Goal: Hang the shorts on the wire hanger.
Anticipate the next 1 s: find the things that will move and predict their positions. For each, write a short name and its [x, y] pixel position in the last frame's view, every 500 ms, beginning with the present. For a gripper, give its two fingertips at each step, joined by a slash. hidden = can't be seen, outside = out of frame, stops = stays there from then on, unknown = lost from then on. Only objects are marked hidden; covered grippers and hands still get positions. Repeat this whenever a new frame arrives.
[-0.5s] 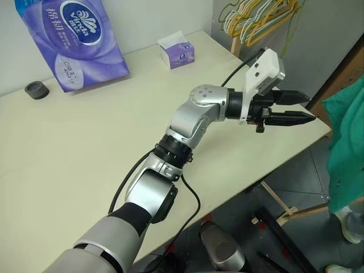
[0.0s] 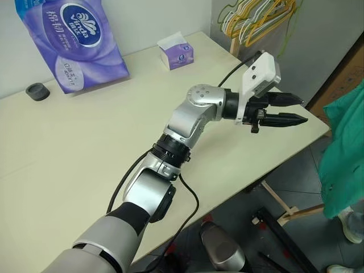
green shorts: [346, 150] [329, 137] [348, 172]
left gripper: [304, 102]/[308, 119] [195, 96]/[205, 104] [130, 115]/[143, 119]
right gripper: outside [260, 96]/[288, 77] [212, 123]/[233, 104]

